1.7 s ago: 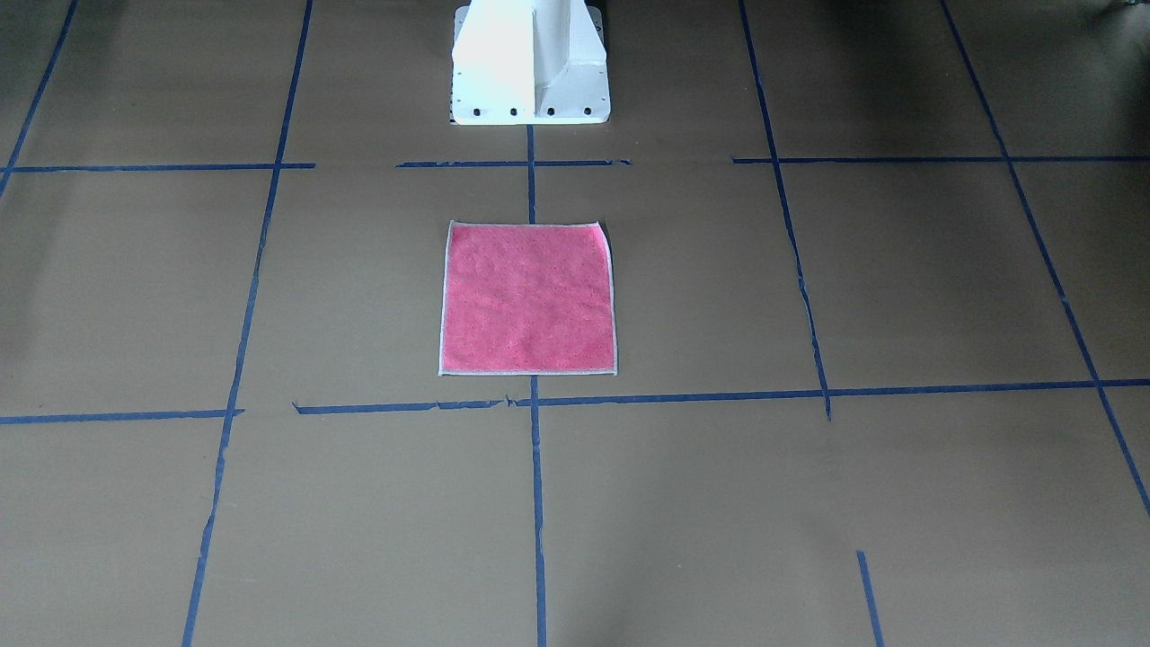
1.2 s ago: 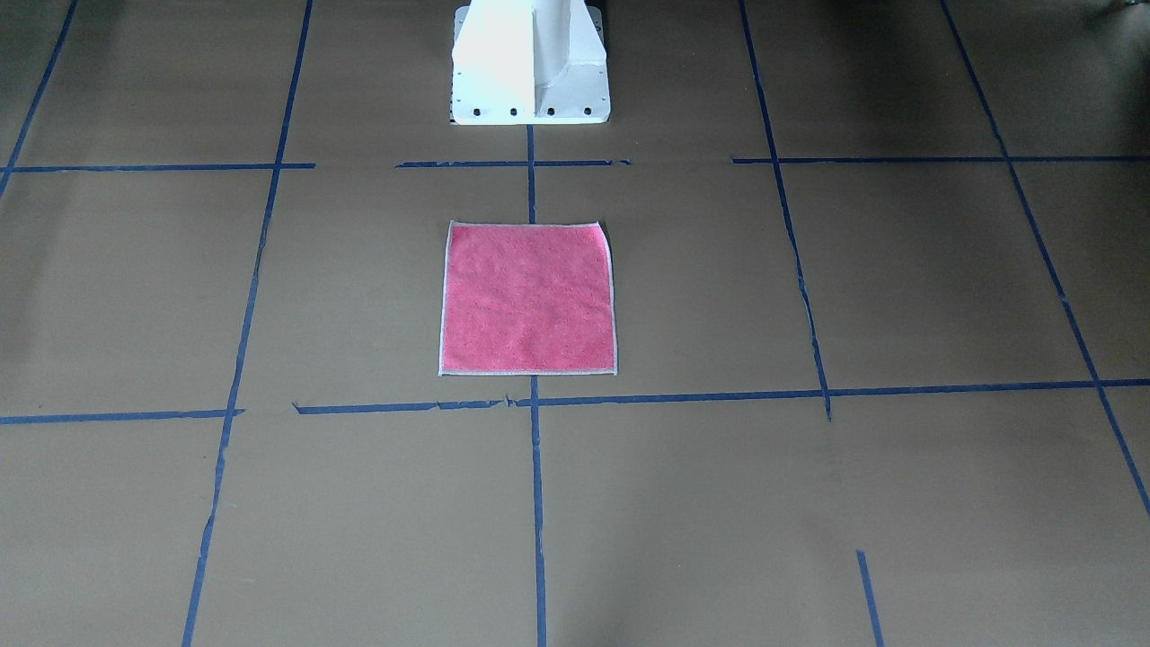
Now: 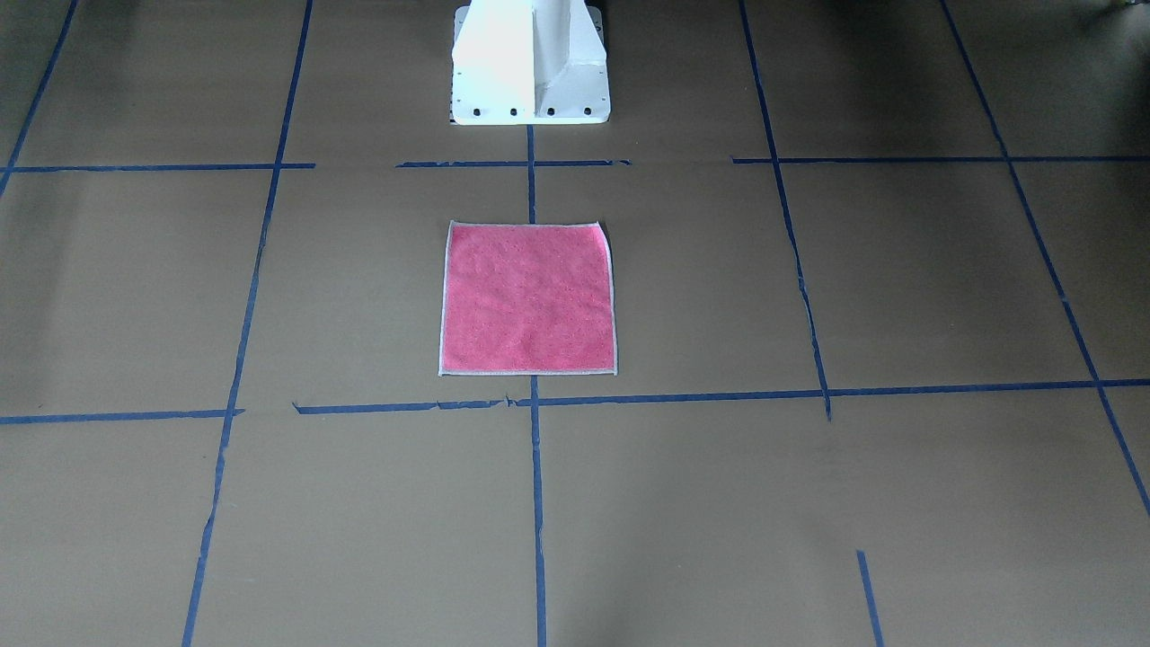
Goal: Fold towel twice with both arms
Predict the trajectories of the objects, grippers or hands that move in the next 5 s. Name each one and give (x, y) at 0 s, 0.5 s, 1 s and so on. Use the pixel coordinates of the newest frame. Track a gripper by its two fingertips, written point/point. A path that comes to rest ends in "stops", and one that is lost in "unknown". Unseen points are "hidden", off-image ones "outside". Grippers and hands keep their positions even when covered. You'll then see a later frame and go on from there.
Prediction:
robot's left gripper: outside (1116, 229)/(1046, 225) (875, 227)/(811, 229) (697, 196)/(639, 205) (633, 214)/(585, 224) (616, 222)/(576, 231) (599, 224)/(588, 226) stops
robot's right gripper: outside outside outside (115, 326)/(46, 327) (248, 302)/(184, 298) (294, 288)/(231, 284) (297, 287)/(234, 283) (304, 286)/(241, 282) (379, 272)/(319, 264) (456, 237)/(401, 230) (472, 231)/(423, 223)

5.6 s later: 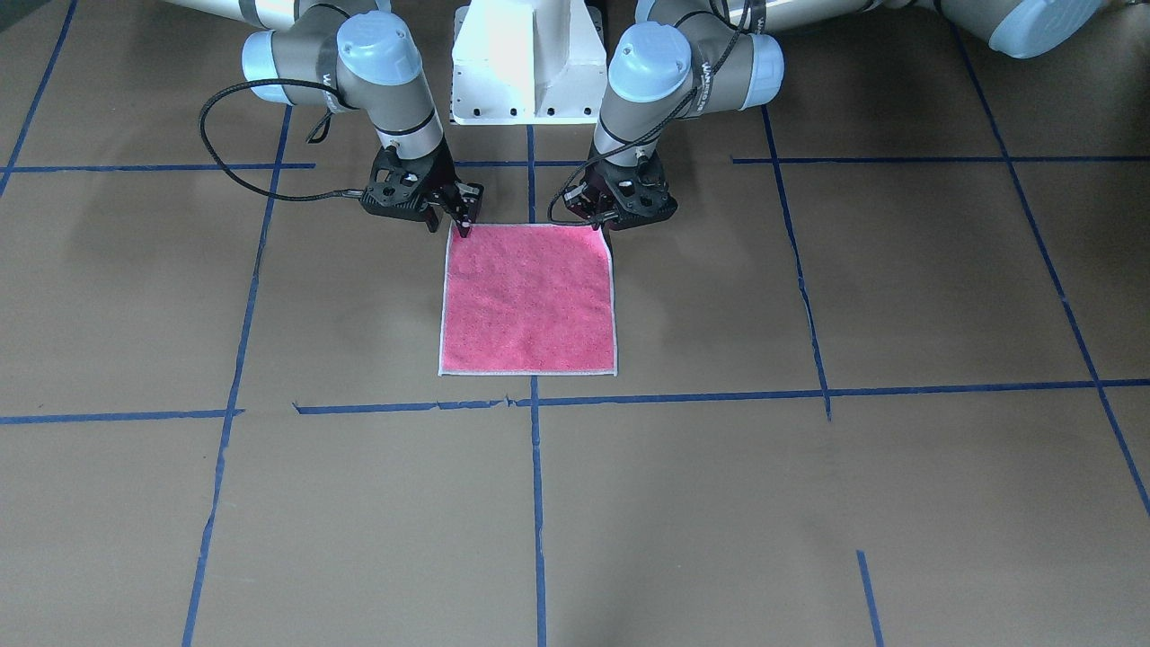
pink and grey towel: (528, 298) (528, 298) (528, 298) (528, 298) (528, 305) (527, 317) (527, 328) (526, 334) stops
robot's left gripper: (594, 226)/(594, 226) (595, 226)/(595, 226) (595, 226)/(594, 226) (594, 226)/(593, 226) (593, 231)/(593, 231) (593, 258)/(593, 258) (602, 293)/(602, 293) (603, 301)/(602, 301) (613, 326)/(610, 328) (640, 356)/(600, 373) (640, 348)/(586, 371)
robot's right gripper: (465, 234)/(436, 229) (468, 232)/(441, 228) (466, 230)/(445, 227) (457, 226)/(456, 226) (451, 236)/(450, 236) (442, 256)/(442, 256) (435, 282)/(435, 282) (436, 304)/(436, 304) (439, 350)/(435, 349) (459, 392)/(415, 376) (445, 403)/(385, 381)

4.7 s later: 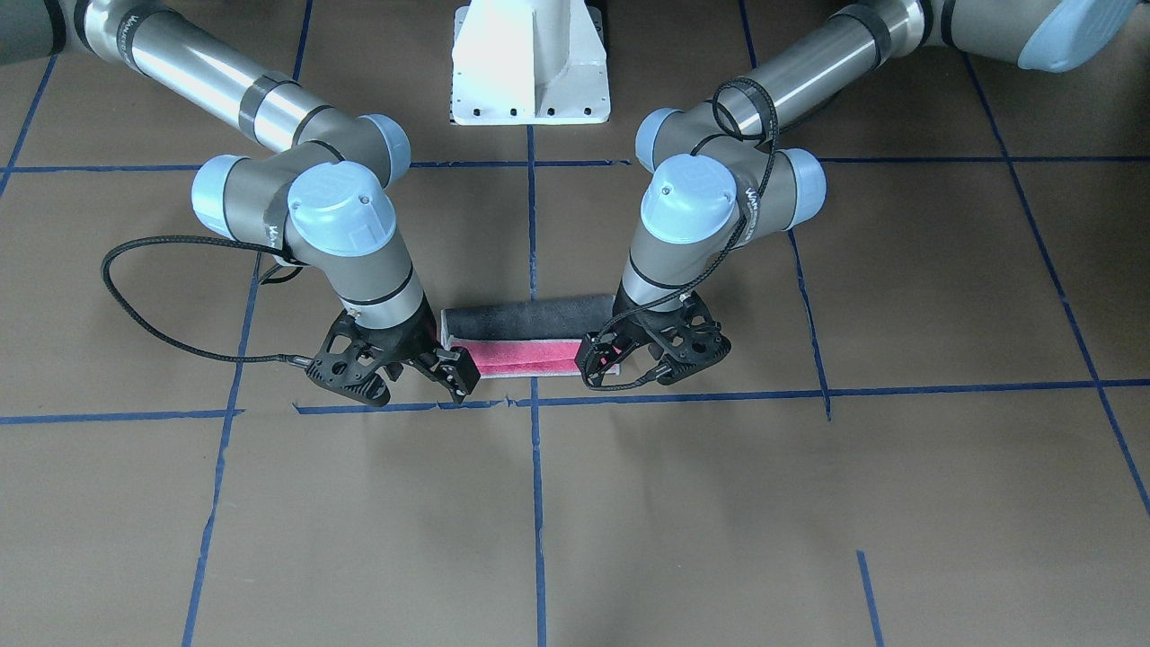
pink and grey towel: (532, 338) (532, 338) (532, 338) (532, 338) (532, 338) (526, 340) (517, 343) (497, 352) (481, 359) stops
robot's left gripper: (649, 356)/(594, 380) (628, 325)/(574, 346) (623, 292)/(579, 316) (619, 290)/(581, 312) (605, 299)/(593, 306) (589, 292)/(588, 293) (554, 279)/(552, 280) (478, 312)/(477, 313) (436, 343)/(434, 344) (433, 331)/(401, 344) (453, 321)/(390, 345)
robot's right gripper: (458, 398)/(403, 378) (423, 409)/(362, 386) (371, 400)/(302, 380) (345, 392)/(275, 373) (335, 392)/(265, 372) (313, 387)/(242, 369) (290, 370)/(218, 355) (249, 343)/(177, 332) (204, 335)/(130, 326) (197, 335)/(123, 326) (187, 328)/(112, 321)

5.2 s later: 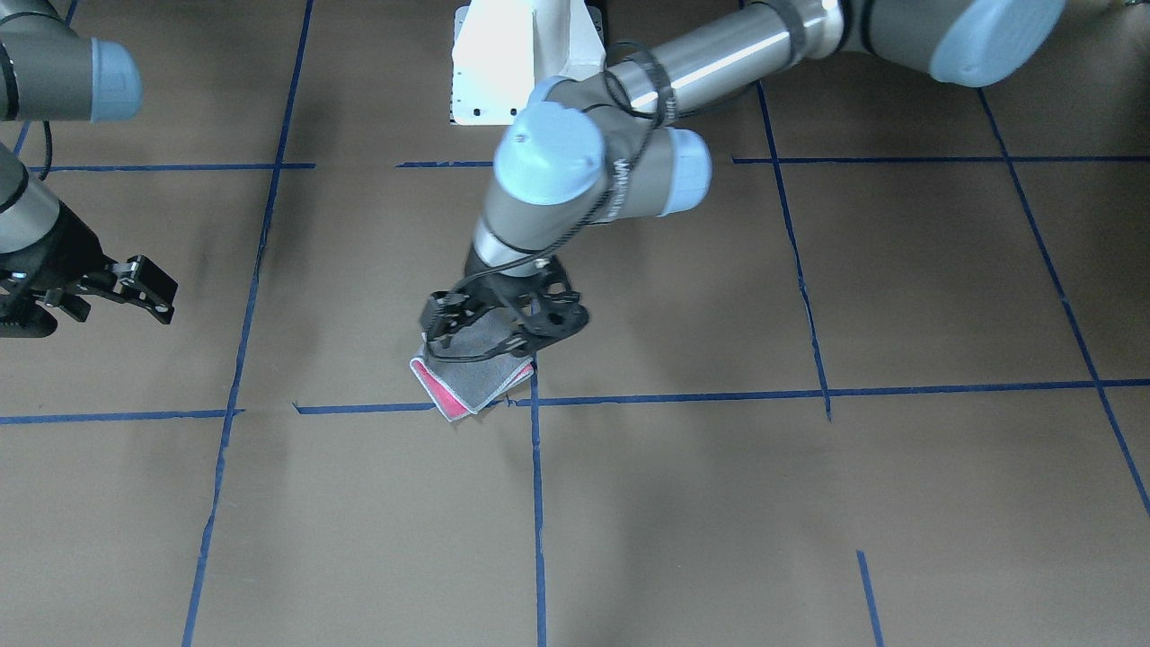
robot's left gripper: (508, 316)/(446, 339) (699, 276)/(635, 288) (927, 278)/(860, 283) outside/(1091, 270) outside outside outside stops
robot's right gripper: (166, 318)/(88, 316) (39, 294)/outside outside outside outside outside outside outside outside outside outside

